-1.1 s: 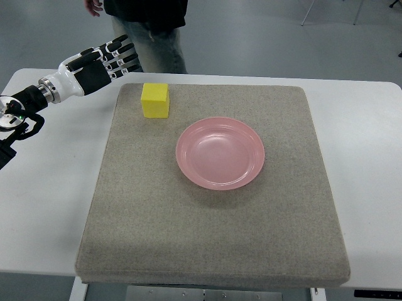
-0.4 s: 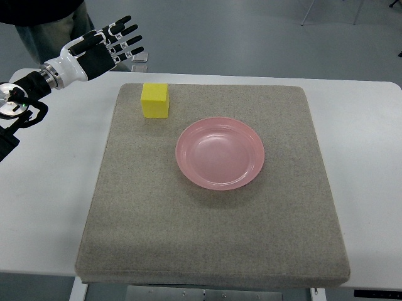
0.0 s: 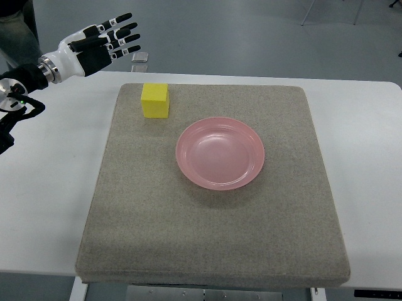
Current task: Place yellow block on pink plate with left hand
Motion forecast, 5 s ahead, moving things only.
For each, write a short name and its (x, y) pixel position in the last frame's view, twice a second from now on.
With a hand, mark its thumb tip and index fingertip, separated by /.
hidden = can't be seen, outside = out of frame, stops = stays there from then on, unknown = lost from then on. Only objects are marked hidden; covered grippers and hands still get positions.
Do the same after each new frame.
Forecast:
yellow block: (155, 100) (155, 100) (155, 100) (155, 101) (155, 101) (165, 103) (192, 110) (214, 129) (222, 150) stops
black and white robot hand: (129, 31)/(131, 15) (145, 74)/(148, 38) (143, 99)/(158, 59) (148, 104)/(162, 72) (153, 109)/(167, 84) (166, 115)/(181, 93) (190, 122)/(210, 100) (210, 141)/(233, 120) (218, 161)/(242, 145) (215, 155)/(244, 131) (211, 135)/(249, 93)

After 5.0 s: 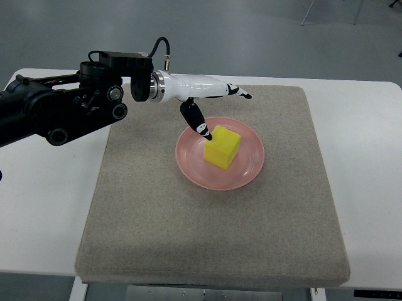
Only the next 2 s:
black and white robot hand: (211, 139)/(251, 97) (205, 73)/(208, 28) (172, 55)/(164, 24) (152, 48)/(151, 31) (136, 43)/(141, 36)

